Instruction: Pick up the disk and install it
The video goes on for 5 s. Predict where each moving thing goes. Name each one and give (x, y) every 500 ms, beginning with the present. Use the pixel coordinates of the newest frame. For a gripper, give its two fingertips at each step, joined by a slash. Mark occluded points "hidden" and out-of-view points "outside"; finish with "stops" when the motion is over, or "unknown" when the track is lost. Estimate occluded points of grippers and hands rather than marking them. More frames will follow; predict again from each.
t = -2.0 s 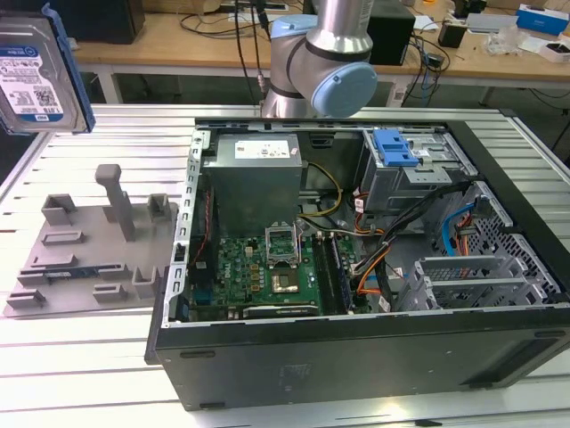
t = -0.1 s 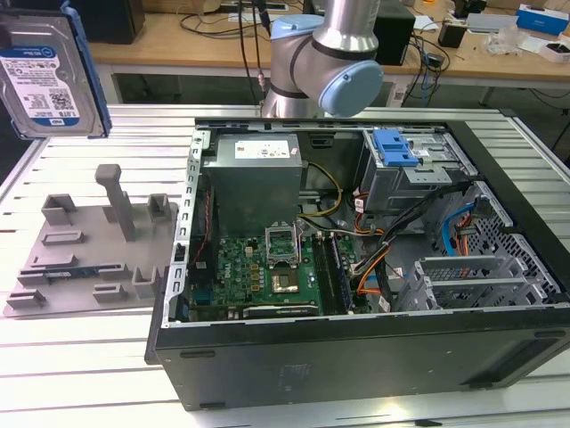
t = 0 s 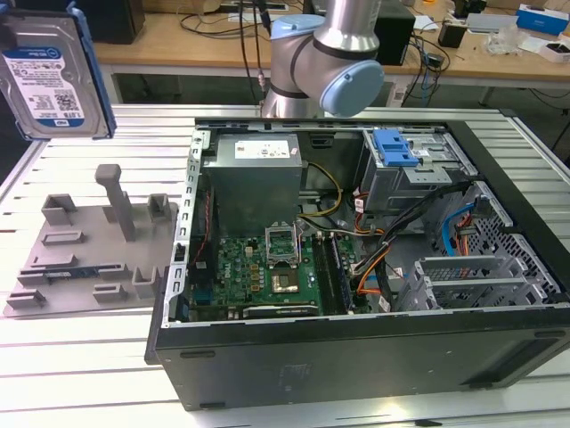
hard disk in blue caddy: (48, 78) (60, 78) (71, 79) (83, 81) (104, 82) (126, 83) (144, 86) (163, 91) (178, 98) (198, 107) (222, 118)
gripper: (16, 41)/(6, 51) (32, 42)/(22, 53) (42, 44)/(34, 54) (57, 46)/(49, 56) (79, 45)/(71, 56) (101, 46)/(95, 57) (118, 47)/(113, 58) (138, 53)/(133, 65) (152, 60)/(149, 72) (172, 68)/(169, 81) (197, 78)/(196, 93)

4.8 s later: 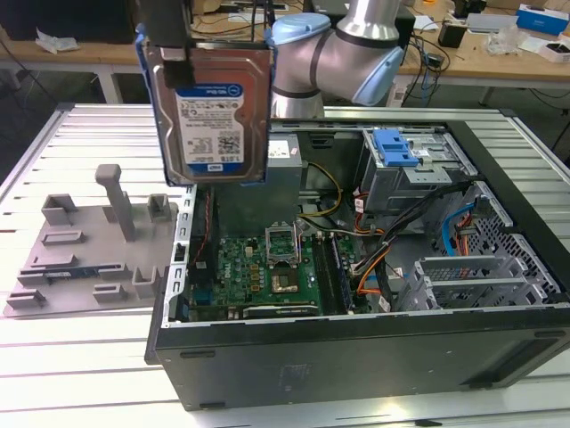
hard disk in blue caddy: (211, 114) (239, 125) (268, 135) (298, 145) (316, 152) (333, 159) (350, 165) (368, 172) stops
gripper: (188, 75)/(187, 89) (212, 84)/(212, 99) (236, 92)/(238, 109) (270, 103)/(273, 121) (296, 114)/(302, 133) (321, 123)/(329, 143) (339, 130)/(348, 151) stops

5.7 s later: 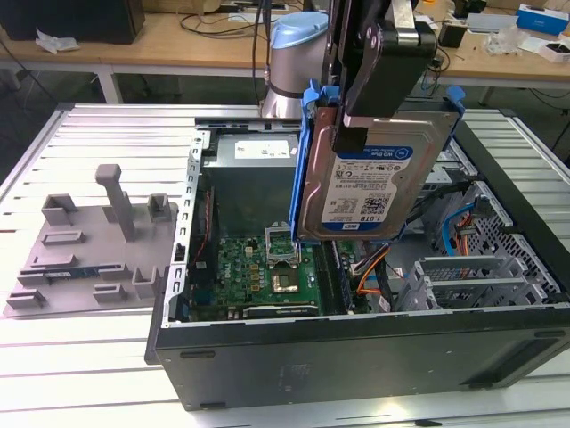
hard disk in blue caddy: (369, 169) (371, 169) (373, 170) (376, 170) (379, 171) (383, 172) (387, 172) (409, 173) (432, 177) (452, 182) (470, 185)
gripper: (341, 127)/(347, 148) (341, 127)/(347, 148) (344, 129)/(351, 151) (348, 130)/(355, 152) (352, 130)/(360, 153) (355, 132)/(363, 154) (360, 132)/(369, 154) (385, 134)/(396, 156) (411, 138)/(423, 161) (428, 143)/(441, 166) (448, 147)/(463, 170)

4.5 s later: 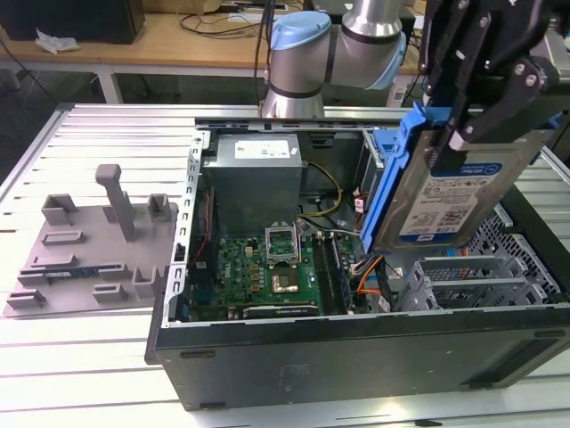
hard disk in blue caddy: (452, 182) (470, 185) (482, 188) (494, 190) (506, 193) (517, 195) (522, 196) (522, 197) (521, 199) stops
gripper: (428, 143)/(441, 166) (448, 147)/(463, 170) (462, 149)/(477, 172) (477, 152)/(493, 175) (488, 154)/(504, 177) (503, 158)/(520, 180) (506, 160)/(523, 182) (506, 160)/(523, 182) (505, 161)/(522, 184) stops

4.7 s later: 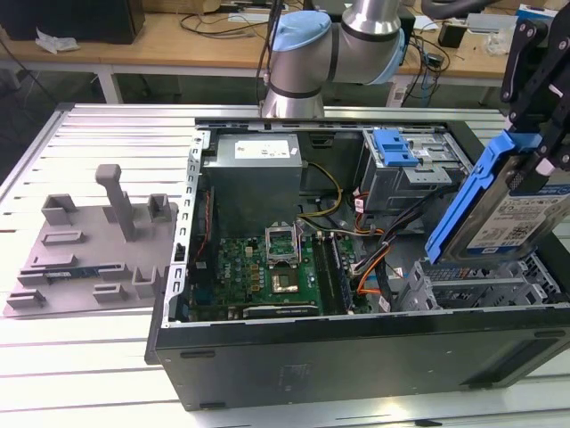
hard disk in blue caddy: (520, 201) (519, 203) (518, 205) (517, 207) (516, 209) (514, 212) (513, 215) (511, 218) (507, 223) (504, 228) (500, 233)
gripper: (504, 164)/(521, 186) (503, 165)/(520, 188) (502, 168)/(519, 190) (503, 170)/(519, 193) (502, 172)/(518, 195) (500, 176)/(516, 198) (500, 179)/(515, 201) (499, 181)/(514, 204) (495, 187)/(510, 209) (491, 193)/(506, 216) (487, 200)/(501, 222)

